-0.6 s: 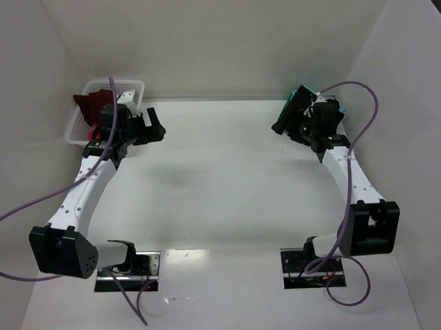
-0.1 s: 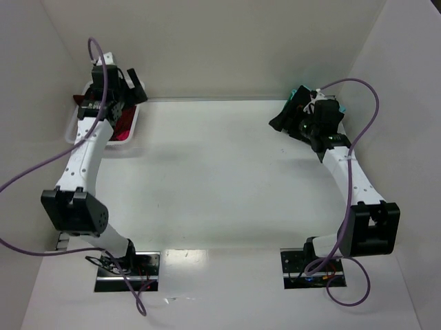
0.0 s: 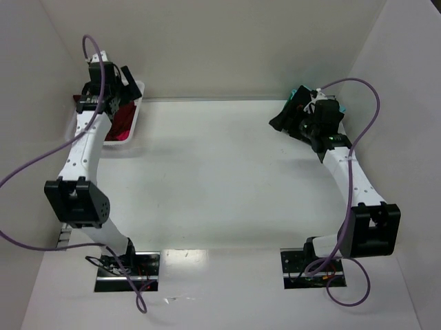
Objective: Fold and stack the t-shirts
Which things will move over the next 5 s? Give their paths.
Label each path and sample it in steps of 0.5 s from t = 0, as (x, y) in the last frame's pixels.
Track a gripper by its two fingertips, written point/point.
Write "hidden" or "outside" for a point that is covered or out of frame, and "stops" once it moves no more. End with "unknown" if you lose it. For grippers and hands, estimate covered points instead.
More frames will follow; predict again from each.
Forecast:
dark red t-shirt: (107, 113) (110, 113) (112, 113) (117, 111) (139, 100) (160, 89) (194, 121) (225, 177) (231, 188) stops
robot's left gripper: (114, 101)/(136, 91) (100, 111)/(118, 100) (92, 125)/(107, 113) (105, 120)/(109, 116) (107, 111)/(107, 111) (137, 43)/(137, 43) (177, 48)/(177, 48) (178, 136)/(200, 139) (174, 178)/(194, 179) (185, 199)/(203, 198) (194, 206)/(207, 205)
robot's right gripper: (270, 122)/(288, 129) (270, 119)/(287, 126) (265, 117)/(282, 124) (264, 114)/(281, 121) (264, 113)/(281, 120) (261, 91)/(277, 96) (269, 101)/(286, 104) (276, 118)/(294, 124) (268, 144)/(285, 153) (265, 156)/(282, 166) (263, 160)/(280, 168)

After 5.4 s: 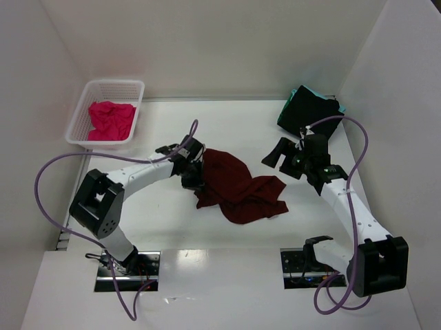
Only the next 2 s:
dark red t-shirt: (235, 187) (227, 172) (213, 149) (203, 132) (205, 131)
robot's left gripper: (203, 190)/(203, 190) (205, 125)/(205, 125) (193, 86)/(193, 86) (190, 73)/(190, 73) (201, 72)/(201, 72)
robot's right gripper: (263, 161)/(279, 169) (259, 158)/(275, 165) (251, 148)/(266, 154) (222, 151)/(237, 151) (202, 134)/(220, 128)

